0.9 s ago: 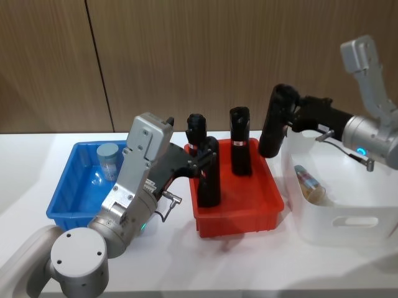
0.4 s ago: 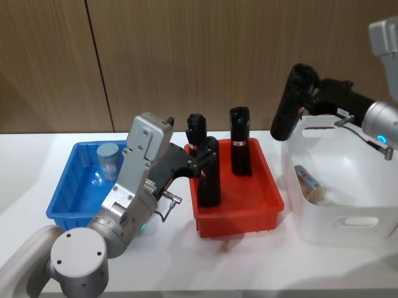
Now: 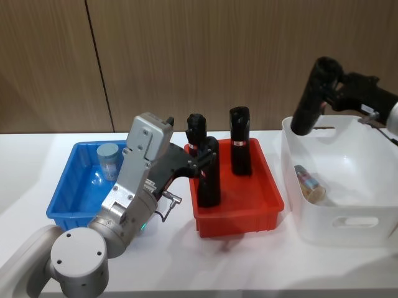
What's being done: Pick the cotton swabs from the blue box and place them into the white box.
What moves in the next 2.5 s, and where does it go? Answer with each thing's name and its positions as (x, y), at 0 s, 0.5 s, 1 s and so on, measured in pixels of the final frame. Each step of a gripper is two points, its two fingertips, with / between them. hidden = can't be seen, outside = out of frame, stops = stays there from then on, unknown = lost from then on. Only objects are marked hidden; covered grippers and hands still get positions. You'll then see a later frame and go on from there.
folded black umbrella: (316, 95) (337, 111) (340, 147) (318, 172) (365, 189) (367, 190)
robot's right gripper: (318, 82)/(332, 76) (339, 99)/(354, 92) (340, 125)/(359, 117) (332, 140)/(367, 126) (331, 143)/(366, 128) (321, 151)/(358, 136)

